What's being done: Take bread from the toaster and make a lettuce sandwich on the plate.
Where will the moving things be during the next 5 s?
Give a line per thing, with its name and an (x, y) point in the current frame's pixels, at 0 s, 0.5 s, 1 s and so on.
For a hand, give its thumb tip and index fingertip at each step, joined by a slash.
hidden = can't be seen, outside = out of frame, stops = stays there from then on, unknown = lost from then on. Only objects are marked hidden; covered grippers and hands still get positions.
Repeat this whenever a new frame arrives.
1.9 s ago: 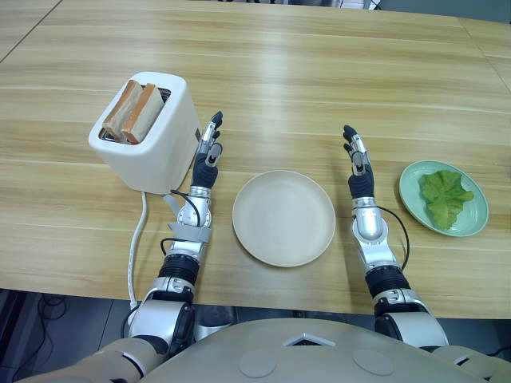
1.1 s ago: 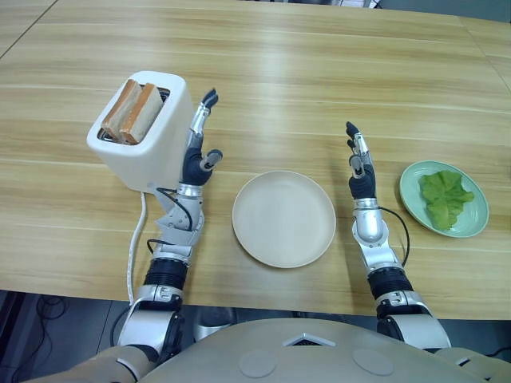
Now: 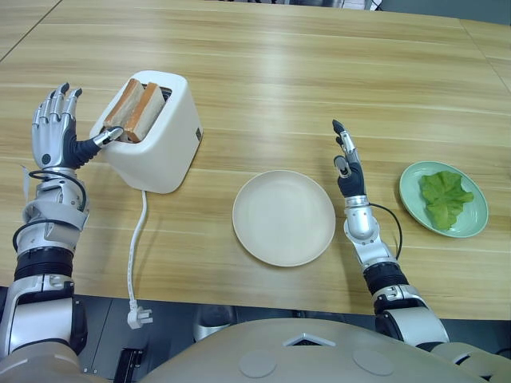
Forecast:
white bread slice: (130, 121) (128, 117) (130, 109) (113, 85) (222, 122) (291, 205) (290, 212) stops
green lettuce leaf: (445, 197) (445, 197) (445, 197) (445, 197) (445, 197) (445, 197) (445, 196) (451, 195) (458, 188) (424, 188) (364, 197)
mint green plate: (444, 199) (444, 199) (444, 199) (444, 199) (446, 200) (446, 200) (446, 198) (457, 199) (467, 199) stops
left robot hand: (122, 130)/(80, 89) (111, 119)/(94, 112) (119, 105)/(105, 95) (99, 76)/(87, 67) (198, 115)/(195, 100) (276, 192)/(274, 176) (270, 212)/(268, 180) (266, 216)/(263, 172) (254, 203)/(247, 153) (236, 188)/(221, 134) (216, 176)/(192, 117)
right robot hand: (337, 159)/(334, 120) (336, 159)/(333, 121) (335, 159)/(333, 123) (335, 156)/(334, 121) (365, 147)/(371, 105) (407, 155)/(439, 110) (416, 186)/(451, 155) (431, 202)/(454, 188) (444, 197)/(452, 189) (417, 196)/(421, 187) (367, 203)/(367, 193)

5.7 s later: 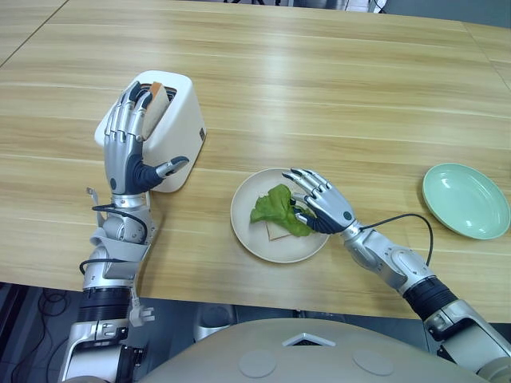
white bread slice: (152, 124) (152, 124) (152, 124) (152, 124) (152, 119) (177, 105) (242, 133) (283, 197) (281, 198) (278, 200) (278, 201)
green lettuce leaf: (279, 210) (290, 208) (291, 202) stops
left robot hand: (188, 160)/(151, 93) (189, 161)/(152, 97) (181, 157)/(142, 97) (157, 139)/(116, 95) (156, 127)/(132, 99) (167, 110)/(151, 96) (227, 133)/(215, 120) (270, 187)/(269, 172) (270, 187)/(267, 174) (266, 186)/(262, 167) (249, 204)/(247, 163)
right robot hand: (296, 214)/(292, 201) (303, 207)/(301, 195) (300, 200)/(300, 180) (299, 212)/(303, 165) (302, 210)/(309, 159) (309, 210)/(320, 154) (314, 222)/(321, 159) (304, 246)/(300, 182) (295, 262)/(284, 205) (290, 272)/(275, 221) (322, 256)/(292, 199)

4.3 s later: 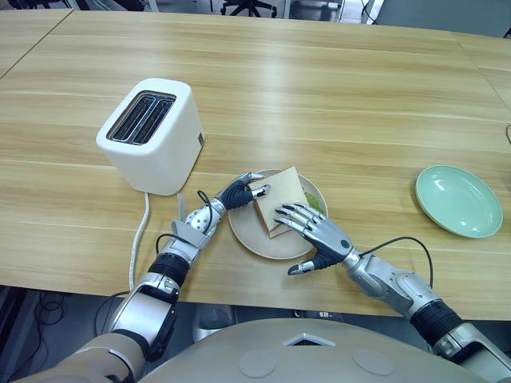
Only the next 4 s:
white bread slice: (287, 211) (286, 213) (290, 217) (304, 228) (309, 216) (310, 212) (304, 203) (296, 179) (288, 153)
white bread slice: (279, 199) (277, 202) (281, 204) (300, 217) (307, 205) (308, 202) (302, 192) (295, 168) (287, 142)
green lettuce leaf: (290, 199) (287, 201) (294, 206) (312, 221) (319, 211) (320, 207) (314, 200) (306, 176) (298, 150)
beige plate: (279, 215) (277, 216) (282, 221) (300, 236) (311, 227) (312, 224) (306, 213) (298, 187) (289, 158)
left robot hand: (269, 188)/(265, 176) (259, 190)/(254, 160) (241, 227)/(242, 182) (251, 272)/(255, 258) (256, 265)/(259, 258) (257, 274)/(260, 267) (268, 285)/(272, 278) (271, 255)/(275, 247) (271, 217)/(274, 205)
right robot hand: (289, 272)/(275, 219) (301, 266)/(280, 214) (336, 252)/(302, 197) (306, 277)/(295, 262) (301, 261)/(295, 253) (323, 277)/(314, 267) (317, 286)/(310, 277) (304, 256)/(299, 247) (291, 216)/(288, 207)

